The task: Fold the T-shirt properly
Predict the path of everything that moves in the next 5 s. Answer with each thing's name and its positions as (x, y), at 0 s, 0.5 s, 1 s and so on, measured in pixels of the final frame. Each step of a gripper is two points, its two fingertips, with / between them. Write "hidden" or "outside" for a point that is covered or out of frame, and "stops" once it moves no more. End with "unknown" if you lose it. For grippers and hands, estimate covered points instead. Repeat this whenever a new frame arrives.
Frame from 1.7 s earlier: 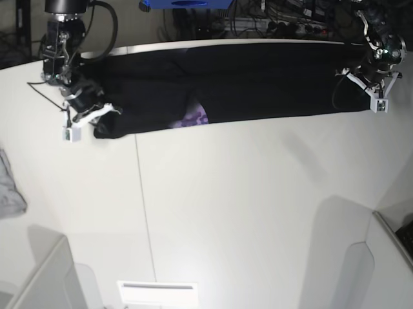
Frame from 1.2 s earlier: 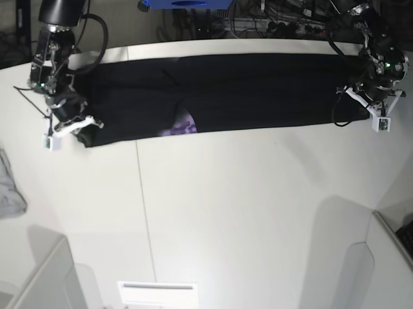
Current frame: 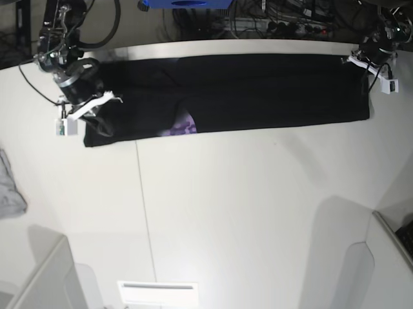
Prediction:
black printed T-shirt: (223, 96) (223, 96) (223, 96) (223, 96) (223, 96) (224, 96) (224, 96) (209, 96) (199, 97) (191, 97) (185, 98)
robot's left gripper: (353, 83)/(353, 83) (369, 84)/(369, 84) (393, 77)/(381, 80) (372, 92)/(351, 96) (352, 96)/(351, 97) (359, 96)/(357, 96) (348, 101)/(346, 101) (308, 100)/(306, 100) (269, 104)/(267, 103) (230, 109)/(228, 108) (212, 109)/(210, 108)

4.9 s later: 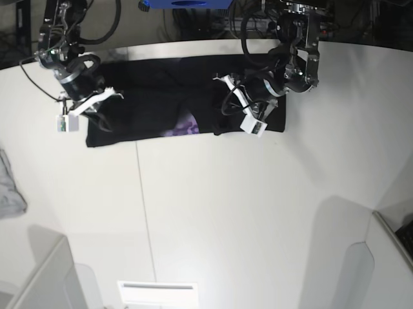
black printed T-shirt: (185, 98) (182, 98) (179, 98) (179, 98) (179, 98) (179, 98) (174, 100) (192, 102) (221, 105) (227, 106) (227, 106)
robot's left gripper: (215, 108)/(213, 107) (204, 104)/(202, 103) (204, 104)/(202, 103) (195, 115)/(177, 103) (181, 123)/(170, 113) (213, 113)/(213, 113) (234, 99)/(234, 99) (264, 104)/(264, 103) (304, 112)/(304, 112) (322, 112)/(322, 112) (322, 103)/(322, 103)
robot's right gripper: (107, 134)/(107, 134) (107, 136)/(107, 136) (107, 136)/(106, 136) (107, 135)/(107, 135) (107, 135)/(107, 134) (107, 135)/(106, 135) (85, 130)/(85, 130) (94, 127)/(84, 122) (118, 112)/(107, 109) (170, 113)/(169, 113) (153, 112)/(153, 112)

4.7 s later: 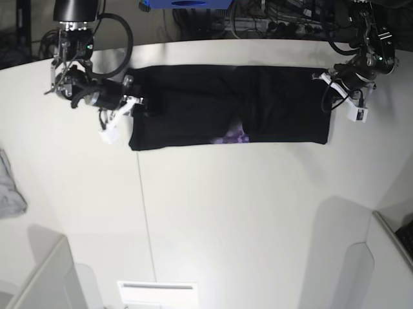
black printed T-shirt: (227, 106) (227, 106) (227, 106) (227, 106) (227, 106) (223, 109) (221, 113) (231, 112) (240, 112) (231, 117) (214, 122)
robot's left gripper: (322, 103)/(322, 103) (325, 104)/(325, 104) (365, 95)/(365, 95) (351, 94)/(351, 94) (332, 101)/(332, 101) (316, 104)/(316, 104) (310, 112)/(310, 112) (307, 108)/(307, 108) (324, 108)/(324, 108) (297, 118)/(297, 118) (253, 127)/(253, 127)
robot's right gripper: (160, 117)/(160, 117) (153, 118)/(153, 118) (141, 128)/(121, 125) (138, 120)/(119, 117) (168, 112)/(149, 111) (156, 116)/(153, 115) (148, 122)/(146, 122) (173, 129)/(170, 130) (216, 114)/(214, 115) (205, 134)/(203, 134) (173, 148)/(171, 148)

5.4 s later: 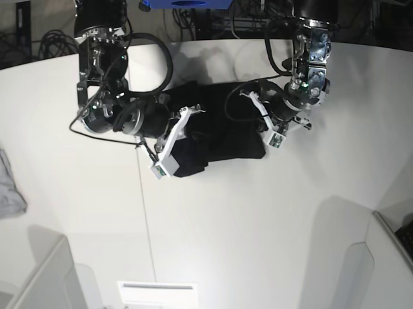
black printed T-shirt: (212, 124) (214, 122) (216, 123) (217, 122) (217, 122) (217, 123) (219, 123) (222, 122) (223, 121) (220, 120) (218, 121)
robot's left gripper: (253, 125)/(253, 125) (253, 124)/(253, 124) (261, 125)/(261, 125) (294, 118)/(294, 118) (342, 100)/(342, 100) (347, 98)/(347, 98) (348, 97)/(348, 97) (348, 97)/(348, 97) (344, 94)/(343, 94) (344, 89)/(344, 89) (345, 85)/(345, 85)
robot's right gripper: (205, 139)/(203, 139) (222, 128)/(220, 129) (232, 135)/(230, 135) (231, 132)/(229, 132) (240, 126)/(220, 127) (246, 130)/(225, 132) (269, 119)/(247, 124) (284, 122)/(262, 131) (192, 126)/(191, 126) (192, 139)/(192, 139) (183, 165)/(183, 165)

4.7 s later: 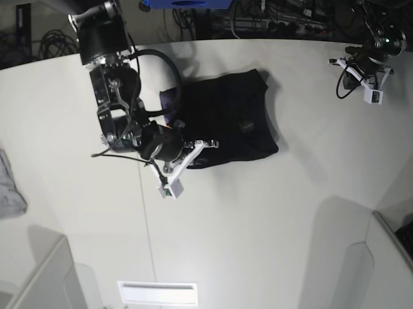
black printed T-shirt: (220, 120) (216, 121) (216, 122) (216, 122) (216, 122) (214, 122) (210, 115) (217, 109) (223, 103) (223, 102) (218, 99)
robot's left gripper: (345, 89)/(344, 89) (346, 86)/(345, 86) (307, 108)/(307, 108) (280, 124)/(255, 114) (259, 134)/(234, 131) (244, 133)/(233, 133) (236, 127)/(231, 125) (233, 131)/(230, 127) (230, 129)/(230, 124) (217, 127)/(218, 122) (206, 121)/(207, 115)
robot's right gripper: (204, 162)/(204, 162) (183, 163)/(183, 163) (189, 154)/(189, 154) (178, 140)/(178, 140) (153, 136)/(153, 136) (126, 131)/(126, 131) (120, 112)/(119, 112) (119, 94)/(119, 94) (123, 73)/(123, 73) (129, 72)/(129, 72) (128, 78)/(127, 78)

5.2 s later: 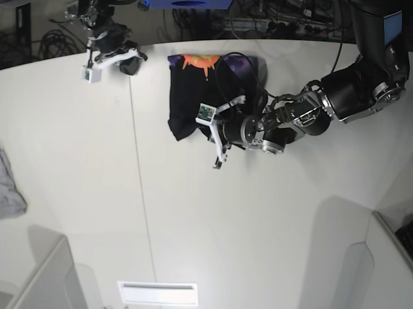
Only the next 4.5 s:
robot's left gripper: (204, 119)/(206, 114) (204, 119)/(206, 114) (195, 147)/(202, 122) (187, 201)/(185, 170) (245, 169)/(245, 169) (280, 100)/(279, 100) (279, 31)/(279, 30) outside outside outside
robot's right gripper: (128, 78)/(128, 77) (129, 77)/(128, 77) (129, 77)/(129, 77) (136, 78)/(136, 78) (118, 90)/(118, 90) (96, 70)/(96, 70) (98, 21)/(98, 21) outside outside outside

